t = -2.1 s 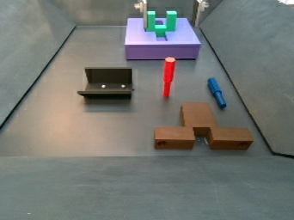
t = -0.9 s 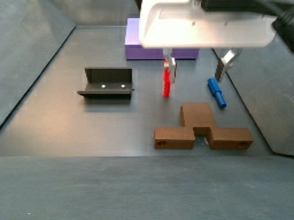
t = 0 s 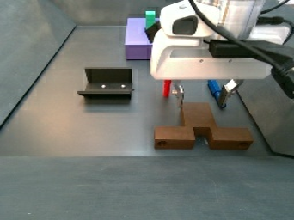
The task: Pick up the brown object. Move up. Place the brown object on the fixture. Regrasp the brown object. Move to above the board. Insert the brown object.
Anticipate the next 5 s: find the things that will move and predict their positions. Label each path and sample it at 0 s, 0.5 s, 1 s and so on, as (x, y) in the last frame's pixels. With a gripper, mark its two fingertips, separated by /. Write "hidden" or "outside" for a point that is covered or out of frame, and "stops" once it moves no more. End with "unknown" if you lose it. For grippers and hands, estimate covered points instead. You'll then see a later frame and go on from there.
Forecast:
brown T-shaped block: (202, 128) (202, 128) (202, 128) (202, 128) (202, 128) (202, 128) (203, 128) (205, 127) (207, 127) (208, 126) (207, 118)
gripper: (178, 104)/(218, 104) (178, 104)/(217, 104) (178, 104)/(216, 104) (177, 105)/(214, 107) (177, 108)/(214, 110) (178, 110)/(214, 112) (178, 112)/(215, 113) (187, 110)/(204, 110) (189, 110)/(205, 110) (191, 110)/(207, 110) (195, 98)/(213, 99)

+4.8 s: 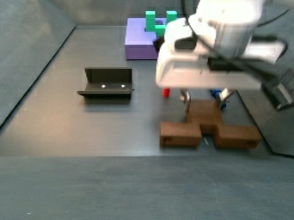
brown T-shaped block: (209, 125) (205, 106) (187, 83) (166, 65) (150, 57) (138, 54) (126, 52) (111, 60) (96, 64) (87, 62) (93, 69)
gripper: (191, 109)/(208, 109) (194, 92)/(211, 93) (173, 61)/(193, 63) (158, 40)/(179, 43) (143, 33)/(163, 37) (132, 25)/(153, 26) (118, 28)/(138, 30) (103, 33)/(122, 36) (89, 35)/(108, 38) (82, 33)/(99, 36) (84, 46)/(100, 47)

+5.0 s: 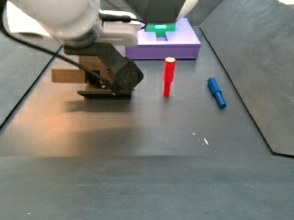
brown T-shaped block: (93, 69) (97, 77) (96, 76) stops
gripper: (84, 46)/(100, 47) (88, 54)/(103, 54) (78, 55)/(111, 53) (64, 28)/(99, 26) (52, 23)/(88, 22) (45, 25)/(83, 25) (44, 26)/(83, 26) (48, 23)/(87, 22) (58, 21)/(95, 20) (72, 41)/(105, 38) (79, 54)/(110, 51)

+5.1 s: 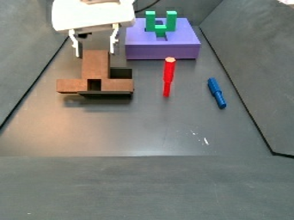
brown T-shaped block: (95, 75) (95, 75) (95, 74) (96, 74) (98, 73) (97, 59) (84, 6) hidden hidden hidden hidden
gripper: (80, 57)/(111, 54) (81, 67)/(112, 64) (88, 66)/(102, 64) (89, 66)/(103, 64) (89, 65)/(104, 63) (88, 54)/(103, 52) outside outside outside outside outside

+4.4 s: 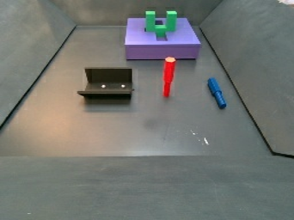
brown T-shaped block: hidden hidden hidden hidden (163, 0) (161, 1) (160, 2) (160, 5) (161, 11) (162, 17) (162, 21)
gripper: outside outside outside outside outside outside outside outside outside (161, 0)/(161, 4) (161, 6)/(161, 10)

